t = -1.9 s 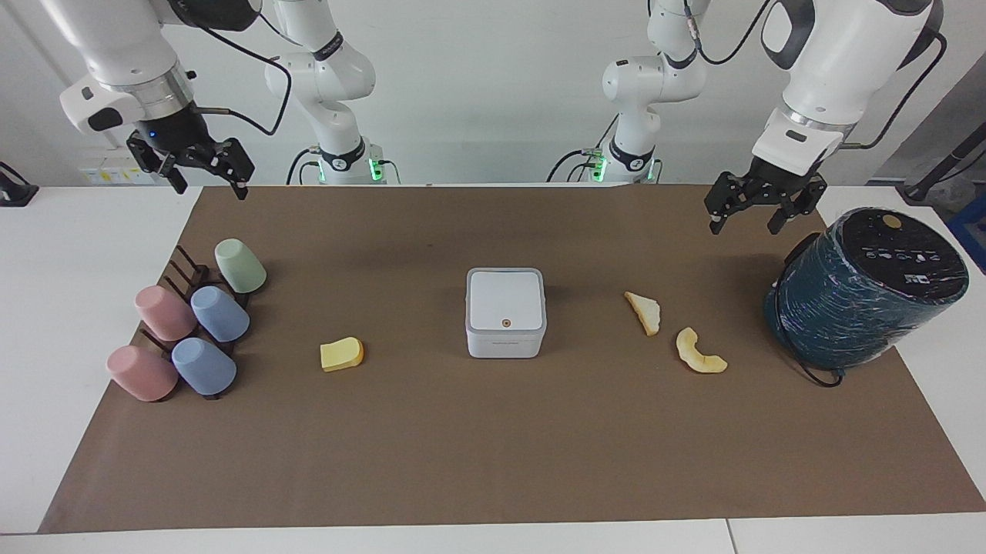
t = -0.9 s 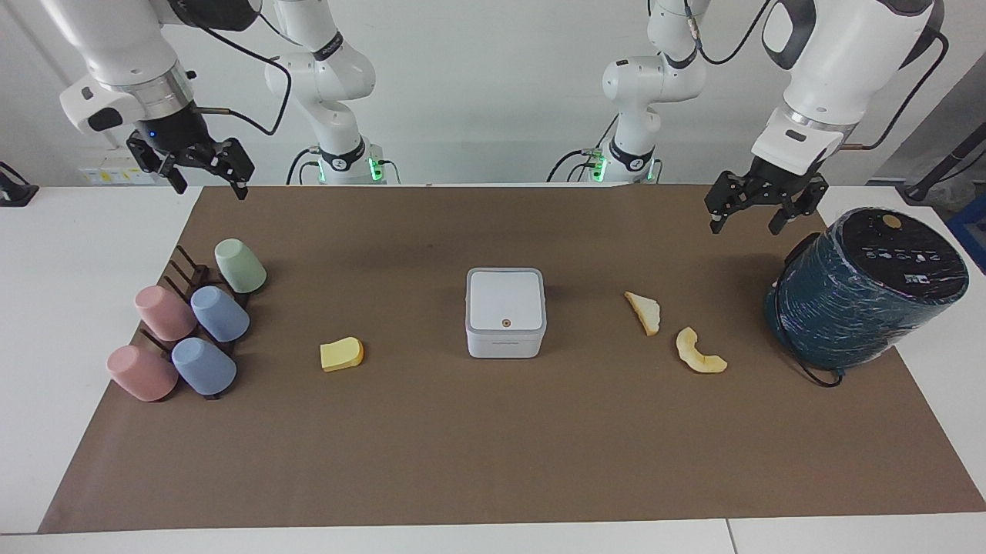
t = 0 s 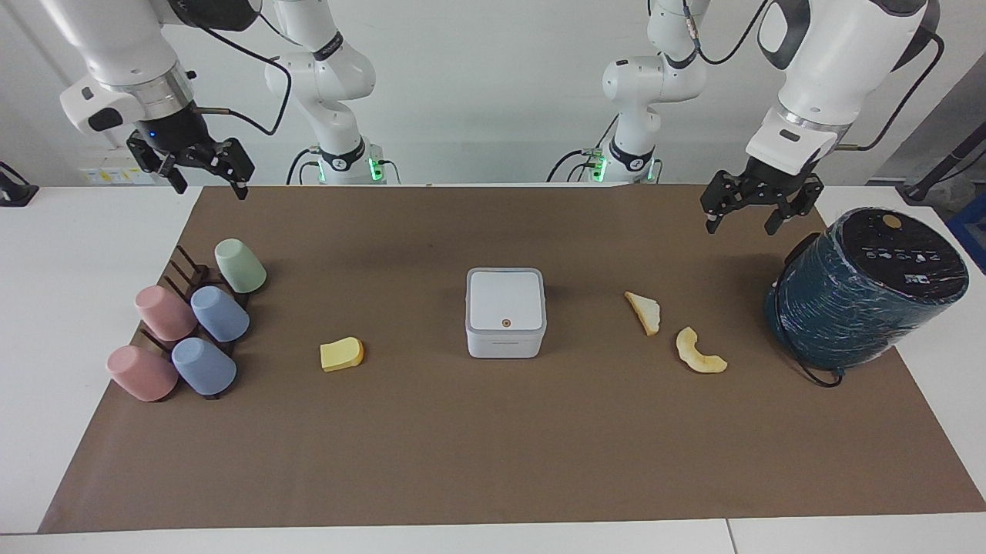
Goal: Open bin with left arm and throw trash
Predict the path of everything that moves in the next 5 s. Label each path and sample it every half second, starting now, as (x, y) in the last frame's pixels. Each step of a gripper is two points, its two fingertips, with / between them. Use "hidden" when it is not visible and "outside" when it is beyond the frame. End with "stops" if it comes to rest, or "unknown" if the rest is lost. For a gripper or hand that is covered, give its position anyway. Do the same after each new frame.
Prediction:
robot's left gripper: (714, 229)/(770, 230) (695, 231)/(750, 233) (616, 251)/(649, 249) (577, 286)/(578, 286) (540, 301)/(541, 301) (518, 312)/(519, 312) (512, 326)/(512, 326) (506, 327)/(506, 327) (504, 329)/(505, 329) (509, 322)/(510, 322) (520, 302)/(521, 302)

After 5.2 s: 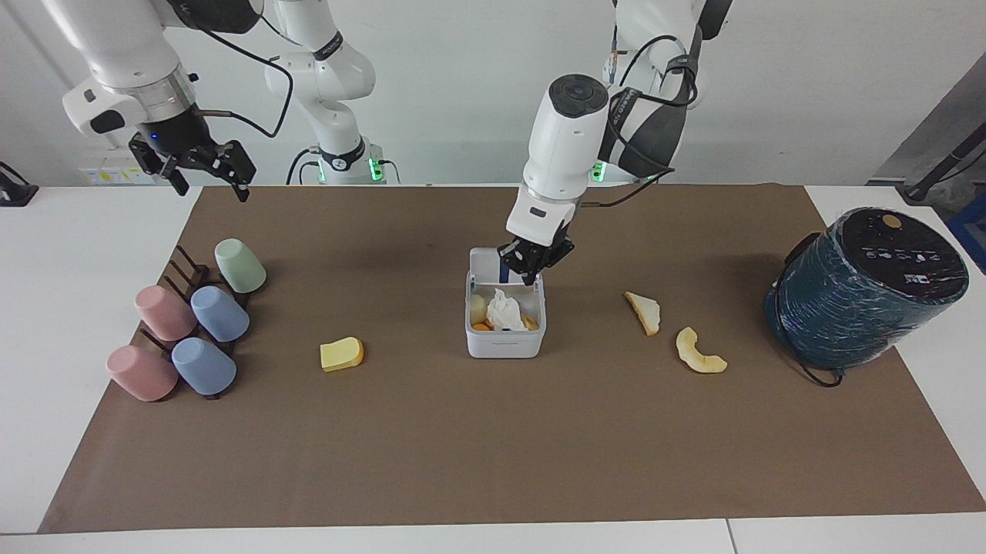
yellow food chunk: (342, 354) (342, 354) (342, 354) (342, 354) (342, 354) (343, 355) (345, 353) (377, 335) (448, 315) (489, 306) (491, 314)
robot's left gripper: (527, 284)/(527, 284) (548, 238)/(548, 238) (675, 229)/(675, 229) (720, 218)/(725, 217) (705, 211)/(751, 207) (702, 210)/(755, 210) (705, 213)/(759, 214) (714, 223)/(768, 223) (722, 238)/(774, 236) (711, 296)/(759, 294) (702, 338)/(744, 335)
robot's right gripper: (186, 191)/(243, 197) (232, 234)/(287, 238) (275, 301)/(326, 305) (310, 342)/(356, 343) (330, 351)/(374, 349) (343, 353)/(358, 353) (350, 351)/(352, 351) (373, 326)/(376, 326) (453, 315)/(456, 315) (496, 302)/(498, 302) (493, 301)/(513, 302)

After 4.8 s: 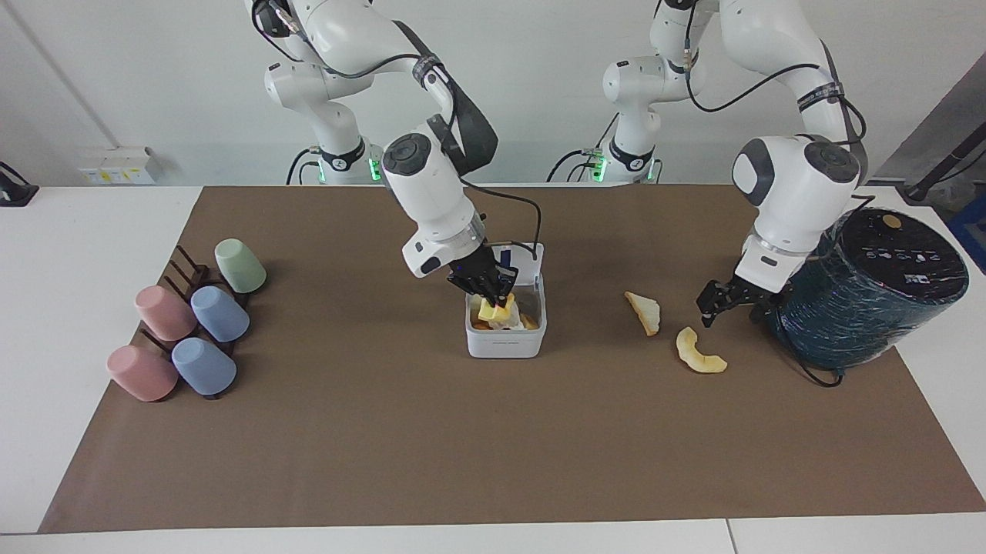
curved bread piece: (698, 354) (700, 356) (706, 358) (712, 363) (698, 360) (589, 331) (532, 310) (507, 305) stops
robot's left gripper: (709, 326)/(754, 323) (691, 355)/(729, 350) (682, 364)/(711, 355) (698, 363)/(702, 362) (681, 358)/(686, 356) (568, 329)/(572, 327) (516, 311)/(519, 309) (490, 305)/(498, 301) (485, 309)/(515, 294) (567, 337)/(595, 321) (614, 333)/(645, 325)
robot's right gripper: (496, 304)/(503, 304) (484, 300)/(518, 302) (429, 322)/(476, 323) (330, 318)/(381, 322) (258, 265)/(311, 272) (208, 225)/(261, 233) (182, 186)/(237, 193) (188, 190)/(243, 196) stops

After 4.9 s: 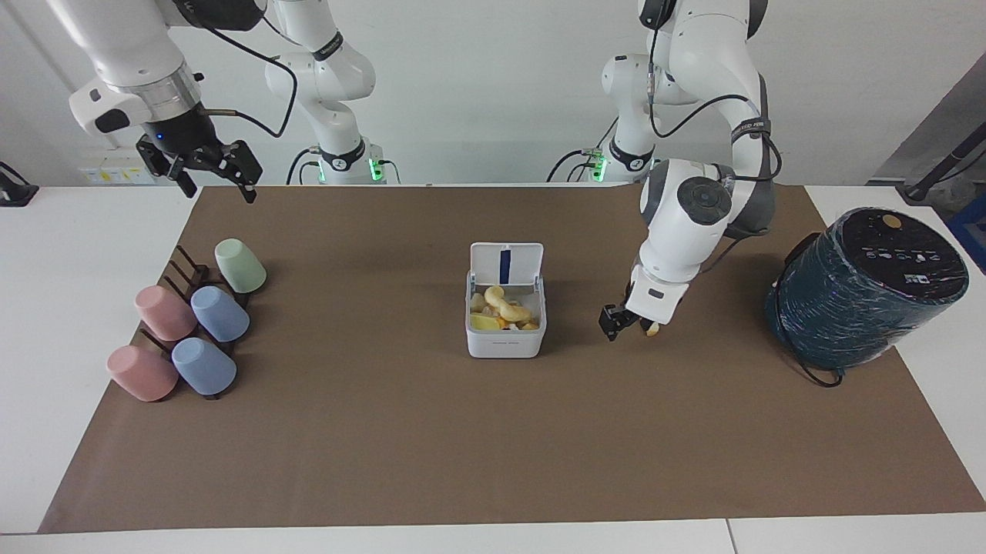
triangular bread piece: (644, 312) (645, 313) (646, 315) (648, 317) (648, 316) (604, 304) (539, 299) (503, 300) stops
robot's left gripper: (612, 339)/(643, 329) (622, 314)/(653, 309) (632, 318)/(662, 314) (639, 318)/(652, 316) (646, 316)/(660, 314) (605, 304)/(612, 302) (533, 296)/(539, 293) (499, 299)/(505, 297) (491, 301)/(519, 290) (515, 303)/(550, 284) (560, 294)/(567, 290)

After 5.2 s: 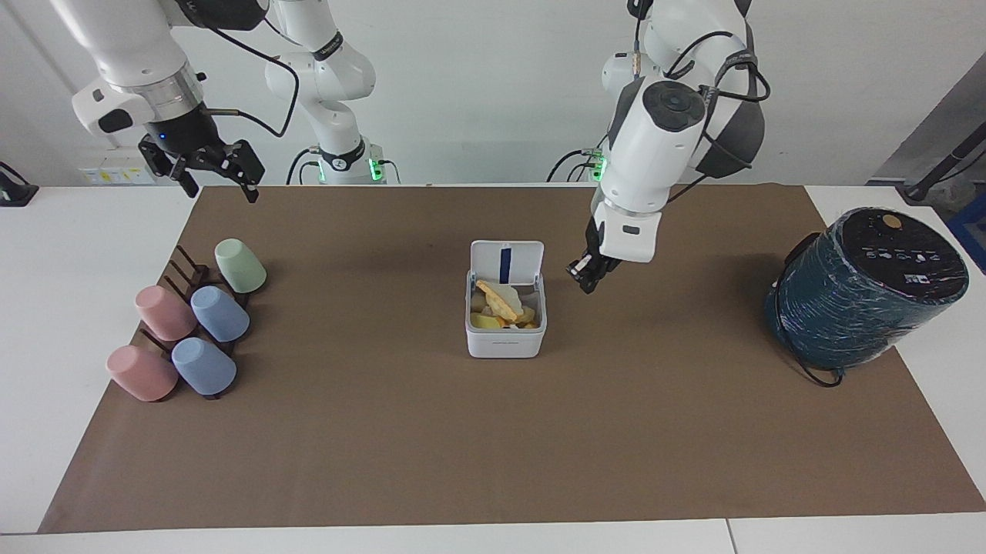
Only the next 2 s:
robot's left gripper: (589, 290)/(590, 290) (705, 267)/(706, 267) (747, 222)/(748, 222) (730, 211)/(760, 210) (721, 220)/(776, 219)

